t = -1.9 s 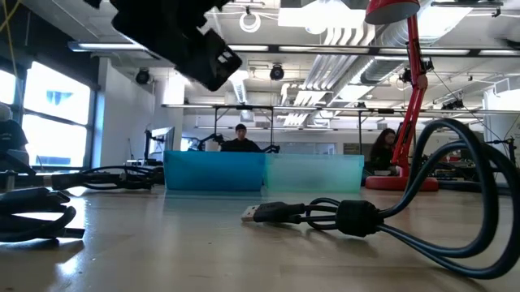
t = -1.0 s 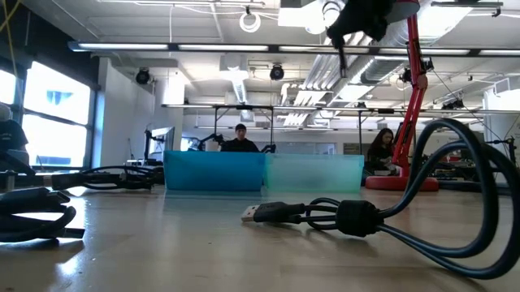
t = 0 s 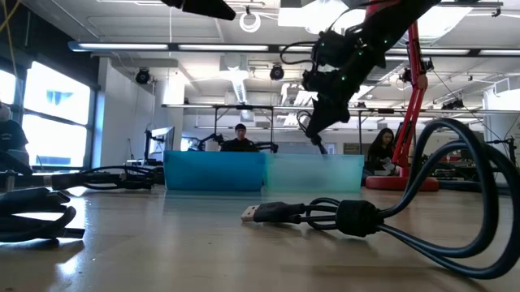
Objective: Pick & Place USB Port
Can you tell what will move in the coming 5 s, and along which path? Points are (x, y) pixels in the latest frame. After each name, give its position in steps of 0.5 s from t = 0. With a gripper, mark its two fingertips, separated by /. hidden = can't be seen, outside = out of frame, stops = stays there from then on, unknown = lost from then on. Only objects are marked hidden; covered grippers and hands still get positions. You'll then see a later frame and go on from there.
coiled black USB cable: (313, 132) (314, 156) hidden hidden hidden hidden hidden hidden hidden hidden hidden
robot's left gripper: (234, 15)/(233, 16) (233, 25)/(232, 26) (224, 39)/(222, 39) (219, 46)/(215, 47) (220, 43)/(215, 42) (219, 41)/(215, 35) (217, 32)/(213, 25) (215, 35)/(209, 29) (215, 35)/(209, 30) (213, 36)/(206, 32) (232, 6)/(225, 2)
robot's right gripper: (307, 134)/(307, 134) (306, 135)/(310, 137) (295, 88)/(304, 95) (372, 11)/(364, 24) (482, 22)/(455, 44) outside outside outside outside outside (443, 97)/(443, 97)

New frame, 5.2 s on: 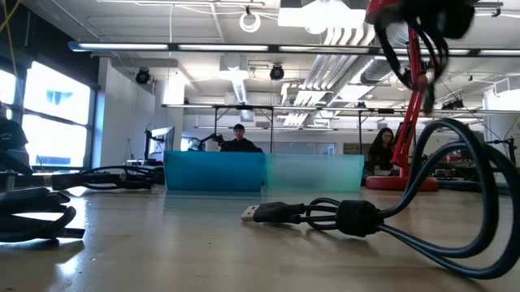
coiled black USB cable: (414, 53) (355, 13) (329, 15) (327, 12) (326, 11) (324, 13) (322, 17) (318, 19) (301, 16) (275, 17) (242, 48)
robot's left gripper: outside outside outside outside outside outside outside outside outside outside (235, 31)/(234, 31)
robot's right gripper: (399, 21)/(399, 21) outside outside outside outside outside outside outside outside outside outside

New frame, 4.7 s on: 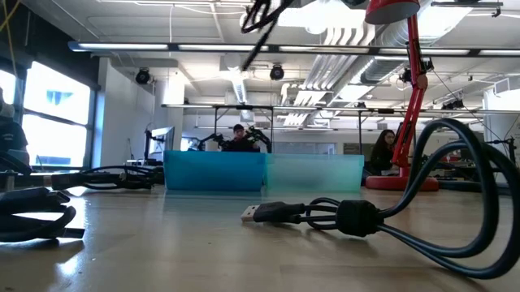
coiled black USB cable: (265, 19) (227, 68) (205, 118) hidden hidden hidden hidden hidden hidden hidden hidden
robot's left gripper: outside (212, 55)/(211, 56) (219, 103)/(218, 103) (228, 117)/(222, 119) (183, 71)/(173, 70) (132, 75)/(121, 72) (112, 128)/(102, 127) (112, 148)/(105, 150) (113, 163)/(105, 166) (115, 178)/(109, 181) (111, 185)/(111, 185)
robot's right gripper: outside outside outside/(322, 5) outside/(327, 13) (328, 0)/(329, 21) (326, 6)/(328, 24) (328, 1)/(330, 20) outside/(328, 17) stops

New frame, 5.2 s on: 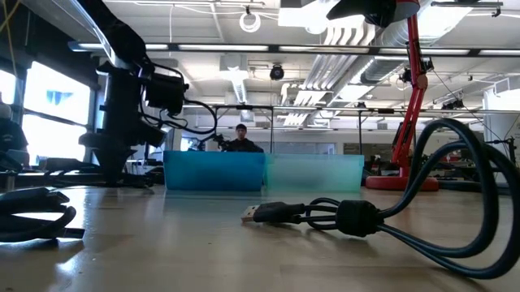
bundled black cable: (99, 174) (99, 175) (98, 176) (97, 176) (96, 177) (96, 179) (96, 179) (96, 179) (96, 179) (89, 176) (75, 165)
robot's left gripper: (111, 185)/(111, 186) (115, 172)/(115, 172) (115, 157)/(115, 157) (112, 153)/(112, 153) (111, 153)/(111, 153) (110, 153)/(110, 153) (112, 154)/(112, 154) (114, 153)/(107, 154) (103, 165)/(94, 167) (87, 185)/(85, 185) (91, 170)/(90, 170)
robot's right gripper: outside/(328, 17) outside/(329, 19) outside/(328, 19) outside/(319, 8) outside (255, 16)/(256, 25) (259, 21)/(260, 30) (262, 25)/(263, 35) (263, 22)/(263, 35) stops

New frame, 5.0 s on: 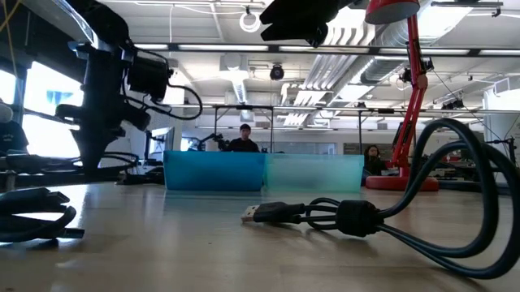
bundled black cable: (75, 165) (119, 96) (182, 54) (203, 93) (213, 119) (218, 135) (213, 152) hidden hidden hidden hidden
robot's left gripper: (91, 170)/(90, 170) (134, 112)/(134, 112) (193, 70)/(193, 70) (204, 106)/(204, 106) (209, 132)/(209, 132) (214, 144)/(214, 144) (217, 141)/(219, 138) (239, 70)/(236, 60) (157, 15)/outside (130, 32)/(113, 16) (117, 44)/(99, 28)
robot's right gripper: (263, 20)/(263, 35) (268, 6)/(269, 22) outside outside outside outside outside outside outside outside outside

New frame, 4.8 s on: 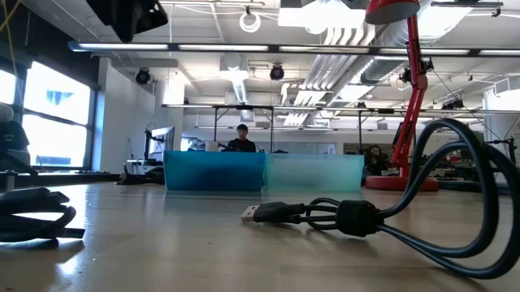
robot's left gripper: (126, 38)/(110, 22) (118, 50)/(101, 37) (117, 53)/(99, 45) (114, 53)/(97, 43) outside outside (17, 30)/outside (15, 160)/outside outside outside outside

